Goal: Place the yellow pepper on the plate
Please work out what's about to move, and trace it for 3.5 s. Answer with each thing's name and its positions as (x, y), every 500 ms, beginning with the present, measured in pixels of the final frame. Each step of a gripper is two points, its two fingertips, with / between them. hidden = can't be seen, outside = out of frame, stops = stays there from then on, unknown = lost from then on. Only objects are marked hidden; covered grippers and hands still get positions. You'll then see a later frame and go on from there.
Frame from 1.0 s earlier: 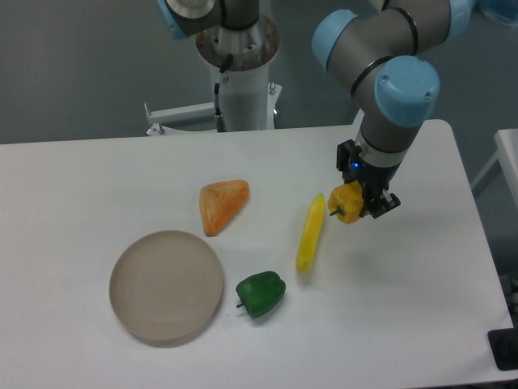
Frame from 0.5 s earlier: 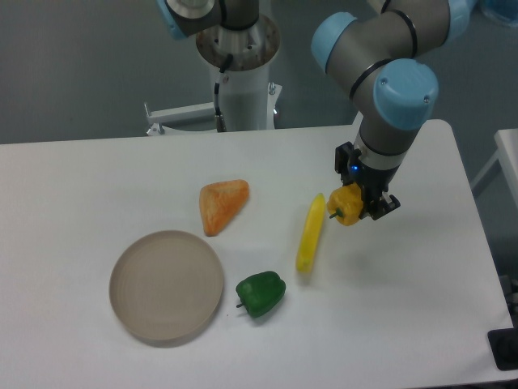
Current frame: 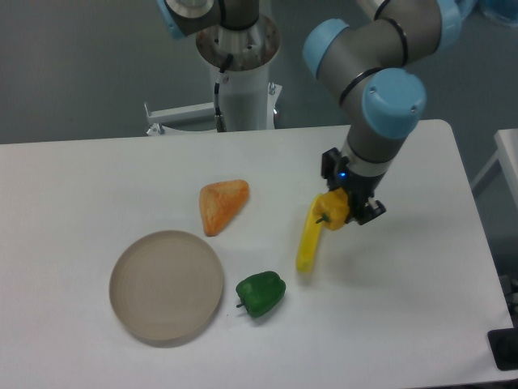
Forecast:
yellow pepper: (333, 209) (264, 231) (194, 259) (167, 280) (166, 282) stops
gripper: (350, 210)/(343, 201) (271, 236)/(264, 228) (214, 256)/(207, 248) (178, 284)/(165, 268) (181, 292)/(155, 260) (252, 271)/(223, 238) (329, 239)/(298, 205) (349, 225)/(321, 188)

